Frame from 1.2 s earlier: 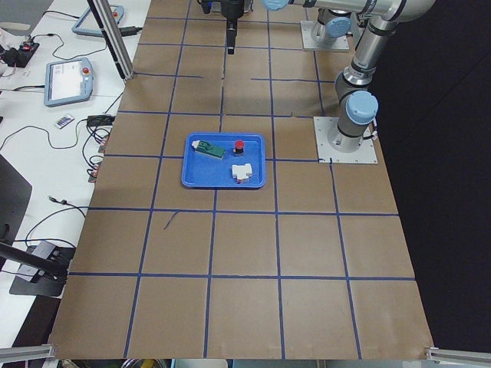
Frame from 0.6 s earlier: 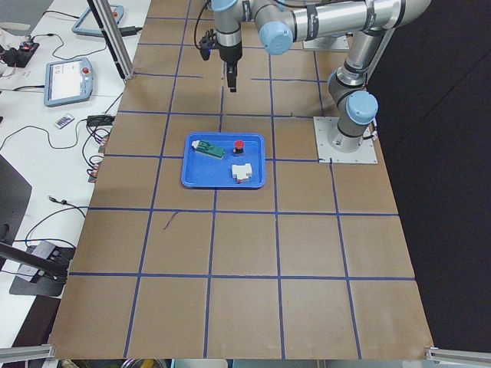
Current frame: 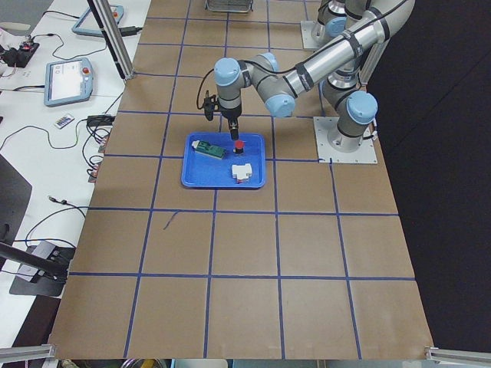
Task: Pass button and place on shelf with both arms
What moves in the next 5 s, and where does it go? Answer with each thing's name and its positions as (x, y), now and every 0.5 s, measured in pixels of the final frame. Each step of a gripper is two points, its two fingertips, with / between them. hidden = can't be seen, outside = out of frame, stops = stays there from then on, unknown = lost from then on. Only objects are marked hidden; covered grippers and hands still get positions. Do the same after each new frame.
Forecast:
red push button: (239, 147) (239, 147) (239, 147) (239, 147) (237, 112) (235, 74) (233, 44) hidden hidden hidden hidden
left gripper: (235, 140)/(235, 136) (236, 143)/(236, 139) (237, 146)/(237, 142) (238, 149)/(238, 146) (236, 113)/(236, 110) (235, 76)/(235, 73) (234, 41)/(234, 38) (236, 16)/(236, 13) (238, 8)/(238, 6) stops

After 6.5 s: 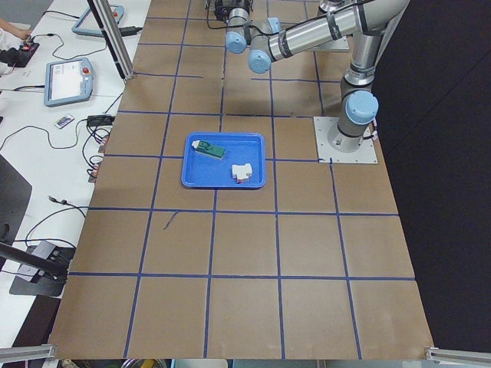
left gripper: (239, 6)/(239, 4) (235, 8)/(235, 5) (232, 10)/(232, 7) (226, 23)/(226, 20) (216, 67)/(216, 63) (216, 76)/(216, 72) (226, 62)/(226, 58) stops

